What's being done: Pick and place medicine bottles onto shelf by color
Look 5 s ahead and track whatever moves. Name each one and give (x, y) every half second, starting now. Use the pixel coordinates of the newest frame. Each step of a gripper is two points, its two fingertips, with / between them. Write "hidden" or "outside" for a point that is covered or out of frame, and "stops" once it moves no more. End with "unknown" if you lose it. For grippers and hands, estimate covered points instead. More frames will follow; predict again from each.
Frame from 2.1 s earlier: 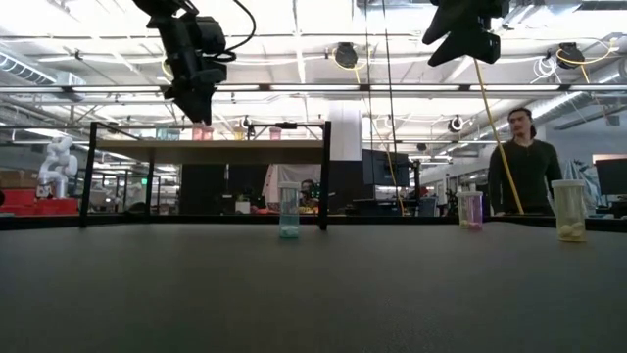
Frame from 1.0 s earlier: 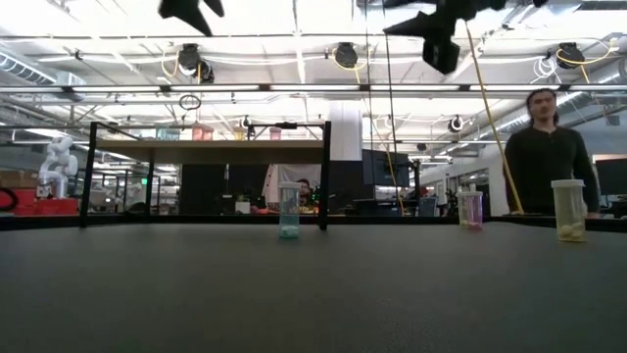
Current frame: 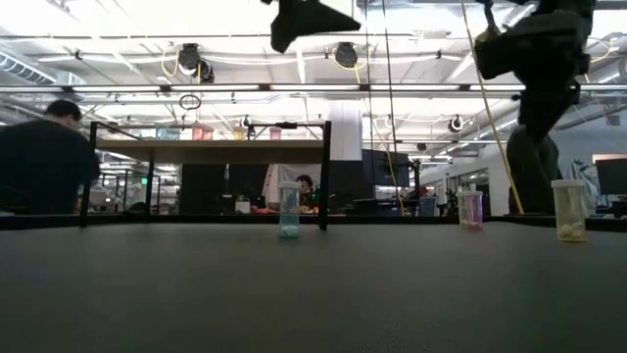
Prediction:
yellow medicine bottle: (569, 211) (569, 211) (546, 182) (487, 110) (428, 38) (381, 5) (349, 1) hidden hidden hidden hidden
left gripper: (360, 24)/(356, 29) (357, 55)/(347, 71) (359, 65)/(346, 86) (366, 44)/(358, 62) (373, 22)/(369, 38) (372, 15)/(369, 26) (367, 17)/(363, 22) outside outside outside (367, 0)/(362, 0)
right gripper: (535, 141)/(539, 138) (567, 168)/(560, 167) (560, 157)/(550, 159) (495, 92)/(493, 97) (430, 26)/(437, 35) (381, 0)/(391, 6) (351, 0)/(360, 0) outside outside outside outside

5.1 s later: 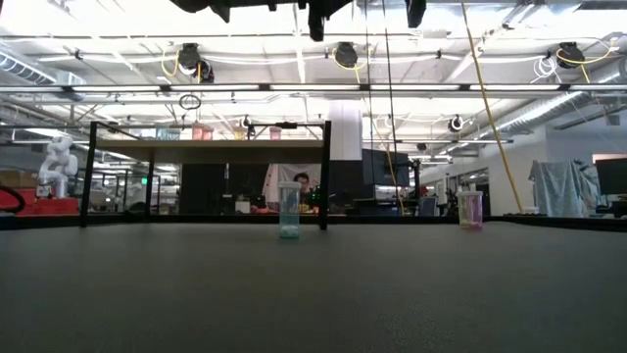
yellow medicine bottle: hidden hidden (378, 2) (378, 2) (378, 2) (378, 2) (359, 3) (308, 25) (251, 106) (239, 132) (237, 135)
left gripper: (367, 0)/(362, 0) (348, 0)/(343, 2) (348, 0)/(343, 0) (358, 0)/(353, 0) (370, 0)/(365, 0) (376, 0)/(371, 0) (359, 0)/(355, 0) (312, 17)/(306, 18) (259, 92)/(250, 96) (247, 118)/(236, 123) (244, 123)/(231, 128)
right gripper: outside (387, 0)/(386, 0) (375, 0)/(374, 6) (372, 0)/(371, 7) (372, 0)/(371, 7) (372, 0)/(371, 7) (372, 0)/(375, 11) (373, 1)/(381, 19) (371, 9)/(381, 32) (372, 16)/(383, 38) (372, 17)/(383, 39)

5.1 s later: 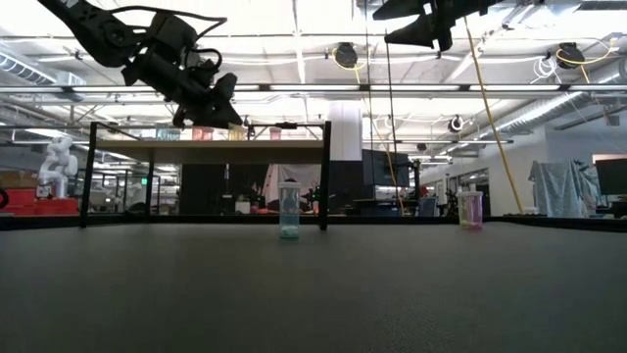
left gripper: (243, 124)/(230, 128) (249, 124)/(230, 128) (244, 72)/(226, 84) (252, 45)/(235, 59) (269, 34)/(253, 47) (272, 35)/(255, 46) (265, 45)/(248, 52) (266, 41)/(250, 46) stops
right gripper: (372, 17)/(383, 39) (372, 17)/(383, 39) (375, 22)/(385, 48) (403, 59)/(417, 81) (448, 119)/(470, 130) (466, 160)/(490, 165) (464, 189)/(489, 189) (459, 193)/(482, 194) (465, 194)/(482, 195) (466, 195)/(483, 196) (466, 198)/(487, 198)

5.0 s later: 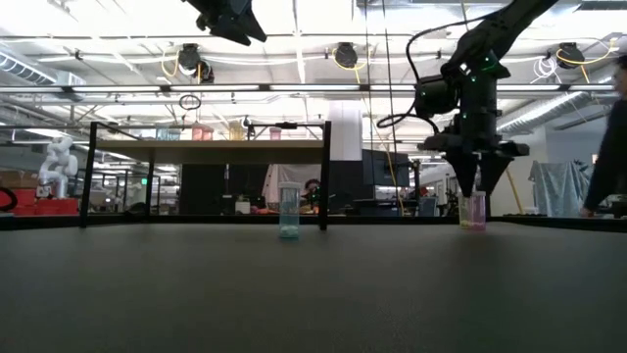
purple medicine bottle: (478, 211) (480, 207) (471, 170) (448, 89) hidden hidden hidden hidden hidden hidden hidden
left gripper: (265, 40)/(251, 45) (268, 38)/(252, 45) (296, 24)/(281, 37) (370, 16)/(365, 22) (390, 11)/(385, 17) (410, 6)/(405, 12) (395, 0)/(391, 0) outside outside outside outside
right gripper: (466, 198)/(487, 198) (471, 200)/(488, 200) (465, 162)/(481, 165) (446, 68)/(459, 81) (434, 34)/(445, 41) (421, 0)/(430, 0) outside outside outside outside outside

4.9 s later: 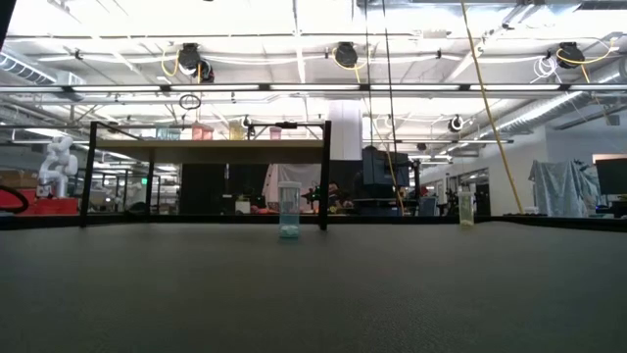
purple medicine bottle: hidden hidden hidden (378, 2) (375, 3) (374, 7) (360, 18) (319, 38) (288, 65) (279, 109) (274, 132)
left gripper: outside outside outside (375, 0)/(371, 5) (373, 0)/(369, 1) (374, 0)/(370, 0) (363, 2)/(357, 9) (327, 19)/(317, 30) (298, 49)/(289, 56) (287, 94)/(277, 101) (282, 118)/(270, 125)
right gripper: outside outside outside (375, 0)/(376, 0) (371, 0)/(373, 2) (369, 0)/(371, 8) (365, 3)/(373, 22) (376, 9)/(387, 31) (381, 29)/(395, 47) (381, 37)/(396, 53) (379, 38)/(395, 54)

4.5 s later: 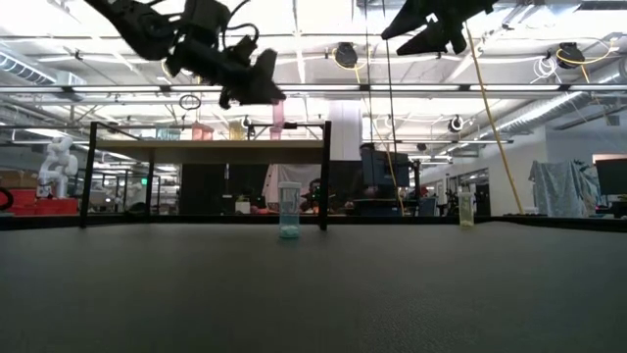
purple medicine bottle: (278, 112) (274, 133) (273, 136) (273, 136) (273, 136) (273, 136) (273, 136) (273, 136) (273, 136) (273, 136) hidden
left gripper: (286, 97)/(276, 104) (281, 120)/(270, 126) (280, 123)/(268, 129) (281, 120)/(267, 127) (282, 102)/(269, 111) (266, 39)/(254, 52) (185, 44)/(177, 63) outside (29, 3)/(32, 18) (212, 62)/(202, 79) (287, 137)/(274, 146)
right gripper: (381, 37)/(396, 53) (379, 38)/(395, 54) (378, 35)/(394, 51) (378, 34)/(393, 50) (378, 33)/(393, 50) (377, 22)/(388, 45) (381, 31)/(389, 60) (397, 31)/(403, 63) (424, 69)/(434, 94) (418, 77)/(429, 101) (415, 70)/(426, 95)

